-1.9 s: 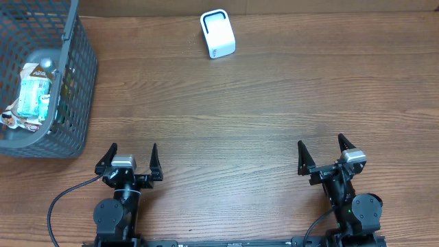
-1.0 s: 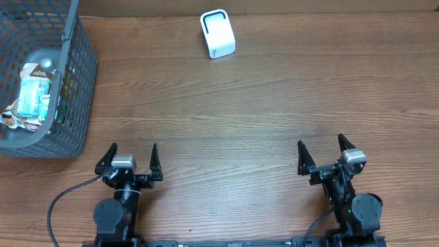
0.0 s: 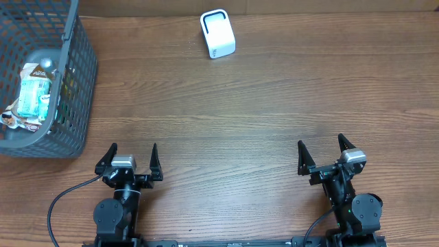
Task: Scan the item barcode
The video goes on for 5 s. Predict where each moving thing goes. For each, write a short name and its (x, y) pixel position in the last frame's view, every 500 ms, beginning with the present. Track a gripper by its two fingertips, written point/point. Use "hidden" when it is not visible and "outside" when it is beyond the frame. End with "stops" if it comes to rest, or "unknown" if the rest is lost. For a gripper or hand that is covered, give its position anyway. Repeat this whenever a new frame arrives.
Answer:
robot's left gripper: (117, 145)/(154, 145) (117, 145)/(154, 145) (117, 145)/(154, 145) (117, 145)/(154, 145) (117, 145)/(154, 145) (117, 145)/(154, 145) (117, 145)/(154, 145) (117, 145)/(154, 145) (117, 145)/(154, 145) (111, 139)/(150, 139) (39, 170)/(110, 178)

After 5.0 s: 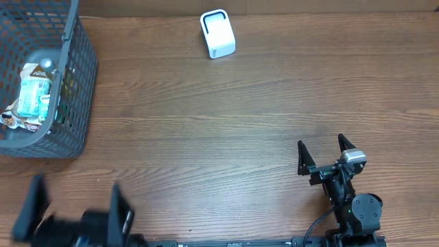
robot's left gripper: (39, 170)/(110, 178) outside/(42, 229) outside/(53, 2) outside/(119, 5) (69, 10)/(119, 20) outside/(21, 57) (3, 118)/(40, 98) (15, 117)/(50, 100) (41, 121)/(71, 107) (44, 122)/(73, 108) (47, 124)/(74, 112)

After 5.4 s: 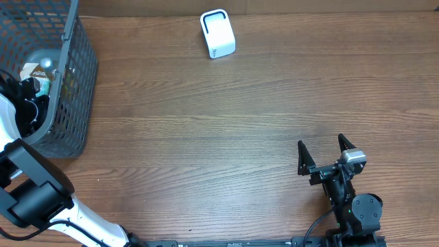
small teal tissue packet: hidden hidden hidden hidden hidden hidden hidden hidden (112, 67) (161, 78) (193, 88)
small jar with green lid: hidden hidden hidden hidden hidden hidden hidden hidden (127, 64) (173, 81) (203, 96)
robot's left gripper: (43, 126)/(69, 115) (42, 127)/(69, 115) (44, 125)/(70, 113) (46, 126)/(71, 115) (49, 125)/(68, 116) (29, 114)/(50, 104) outside/(10, 62) (49, 61)/(75, 51) (112, 62)/(137, 59) (159, 79)/(183, 80) (192, 93)/(214, 94)

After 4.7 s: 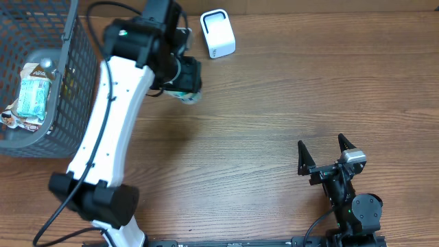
small teal tissue packet: (178, 84) (203, 91) (235, 98) (246, 104) (247, 104) (248, 104) (251, 106) (252, 109) (255, 112) stops
small jar with green lid: (189, 90) (212, 100) (238, 106) (247, 111) (247, 110) (248, 110) (250, 112) (251, 115) (254, 116) stops
robot's left gripper: (176, 85)/(199, 86) (202, 97)/(223, 97) (227, 103)/(249, 102) (237, 114)/(258, 112) (238, 110)/(259, 107) (238, 108)/(259, 105) (241, 111)/(261, 109) (242, 114)/(261, 111) (245, 116)/(266, 114) (241, 116)/(269, 114) (237, 104)/(268, 104)

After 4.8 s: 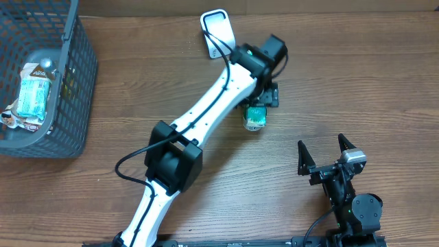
small teal tissue packet: (257, 113) (257, 113) (257, 113) (257, 113) (255, 110) (243, 99) (227, 93) (211, 99) (209, 113) (207, 128) (206, 131)
robot's left gripper: (237, 104)/(268, 102) (238, 111)/(264, 111) (241, 112)/(260, 112) (244, 113)/(257, 113) (249, 112)/(249, 112) (236, 99)/(237, 99) (222, 93)/(222, 93) (206, 98)/(206, 98) (214, 118)/(214, 118) (198, 125)/(207, 127) (197, 122)/(207, 124)

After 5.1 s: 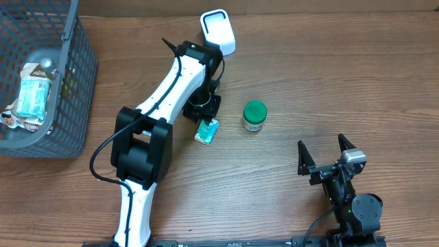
robot's left gripper: (198, 123)/(208, 125) (209, 130)/(214, 131) (209, 123)/(213, 125) (209, 122)/(212, 123) (205, 104)/(208, 105) (206, 116)/(209, 116) (207, 124)/(215, 125) (213, 128)/(222, 130) (211, 130)/(217, 132) (209, 127)/(218, 129) (207, 126)/(217, 129)

